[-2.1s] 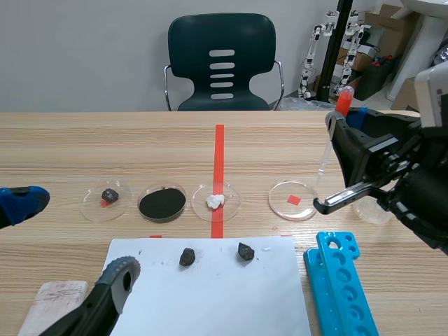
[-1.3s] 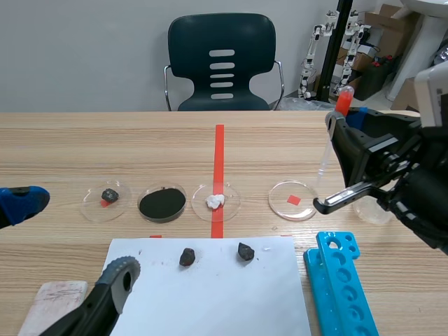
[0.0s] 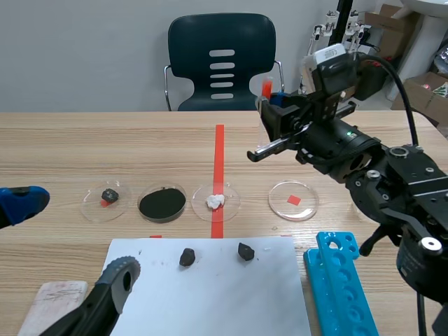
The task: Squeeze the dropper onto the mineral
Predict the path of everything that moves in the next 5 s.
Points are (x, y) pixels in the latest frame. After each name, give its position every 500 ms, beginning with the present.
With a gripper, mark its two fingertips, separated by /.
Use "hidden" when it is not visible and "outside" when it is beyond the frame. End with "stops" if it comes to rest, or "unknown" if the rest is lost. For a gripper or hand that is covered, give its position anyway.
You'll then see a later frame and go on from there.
clear plastic dropper with red bulb: (264, 108) (247, 121) (230, 133) (224, 136) (225, 140) (225, 139) (222, 139) (222, 139) (222, 139) (220, 138) (218, 137)
robot's right gripper: (260, 101)/(265, 99) (225, 109)/(231, 107) (222, 128)/(227, 126) (220, 128)/(225, 125) (220, 132)/(225, 129) (222, 133)/(227, 130) (218, 130)/(223, 127) (218, 131)/(223, 128) (219, 130)/(221, 129) (214, 128)/(217, 127) (215, 128)/(216, 127)

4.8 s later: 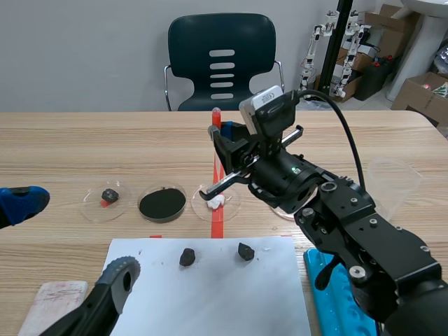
clear plastic dropper with red bulb: (218, 137) (218, 137) (218, 137) (219, 136) (220, 135) (222, 133) (236, 129) (253, 125) (275, 143) (280, 147) (280, 147)
robot's right gripper: (214, 128)/(217, 127) (215, 128)/(216, 127) (215, 128)/(216, 127) (215, 128)/(216, 127) (215, 128)/(217, 127) (218, 125)/(220, 124) (212, 112)/(214, 111) (243, 103)/(245, 102) (273, 136)/(276, 135) stops

